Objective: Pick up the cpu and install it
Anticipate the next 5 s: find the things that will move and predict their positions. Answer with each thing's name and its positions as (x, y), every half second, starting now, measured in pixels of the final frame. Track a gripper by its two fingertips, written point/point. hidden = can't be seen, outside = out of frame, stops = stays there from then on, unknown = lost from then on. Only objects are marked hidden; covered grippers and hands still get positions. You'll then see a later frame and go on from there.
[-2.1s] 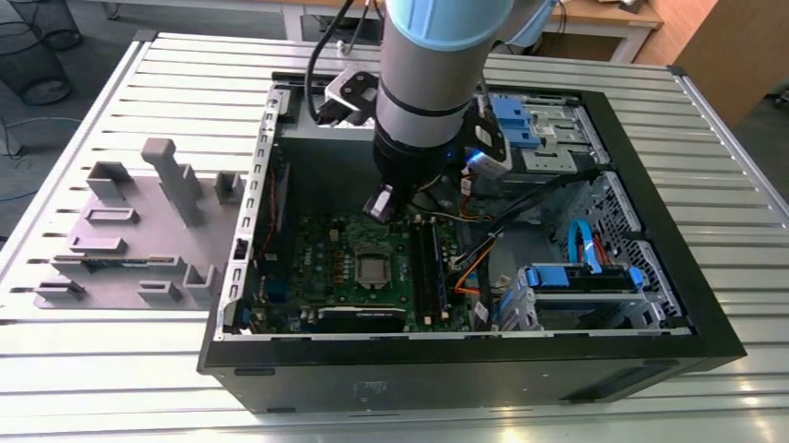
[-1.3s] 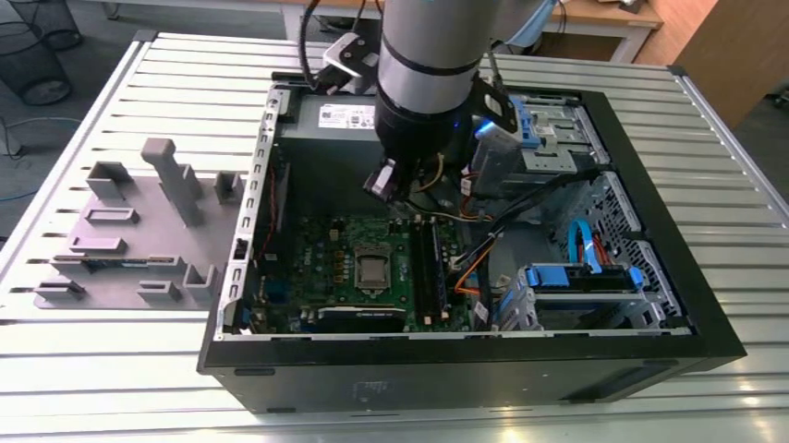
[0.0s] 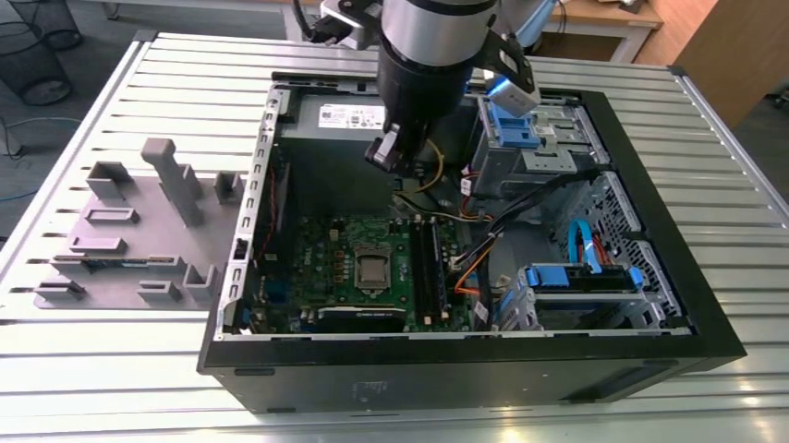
gripper: (403, 181)/(403, 182) (403, 177)/(403, 177) (406, 154)/(405, 154) (406, 151)/(406, 151) (406, 153)/(405, 153) (406, 153)/(405, 153) (406, 153)/(405, 153) (406, 155)/(405, 155) (405, 159)/(405, 159) (405, 165)/(404, 166) (404, 171)/(404, 172)

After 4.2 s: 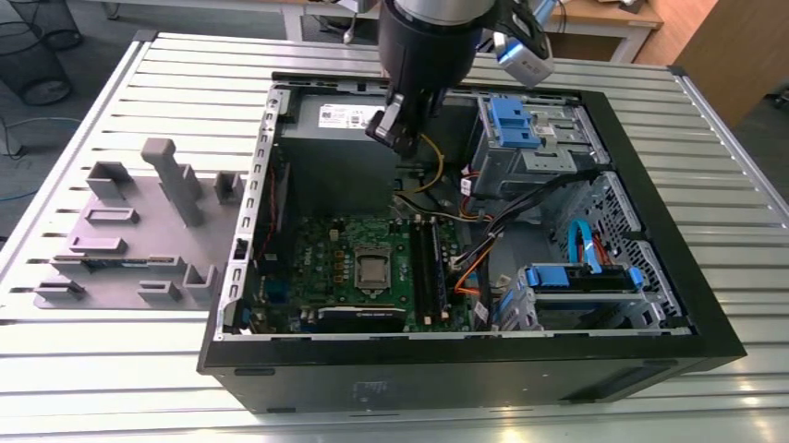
gripper: (405, 161)/(405, 162) (404, 168)/(404, 168) (404, 174)/(404, 174) (403, 181)/(403, 182) (403, 187)/(403, 188) (402, 193)/(402, 193) (402, 199)/(402, 199) (402, 200)/(402, 200) (402, 200)/(401, 200) (401, 203)/(401, 203) (401, 206)/(400, 207)

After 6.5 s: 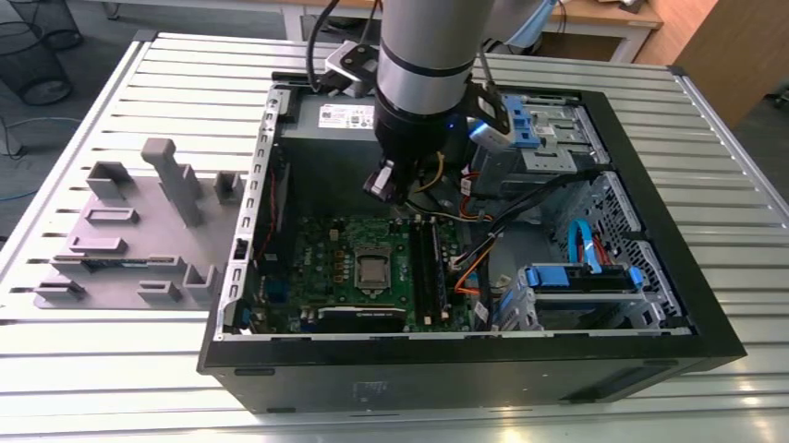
gripper: (400, 209)/(399, 209) (399, 210)/(399, 210) (398, 210)/(398, 210) (398, 210)/(398, 211) (398, 213)/(397, 213) (398, 216)/(398, 217) (398, 223)/(398, 224) (398, 229)/(398, 230) (399, 236)/(399, 237) stops

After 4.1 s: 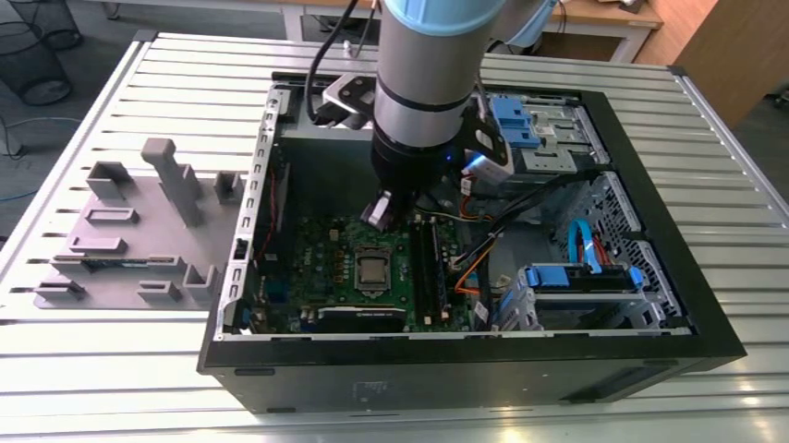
gripper: (400, 237)/(399, 237) (401, 241)/(401, 241) (401, 241)/(401, 241) (400, 243)/(400, 243) (400, 245)/(400, 246) (399, 247)/(399, 248) (398, 249)/(398, 249) (398, 251)/(398, 251) (398, 255)/(398, 255) stops

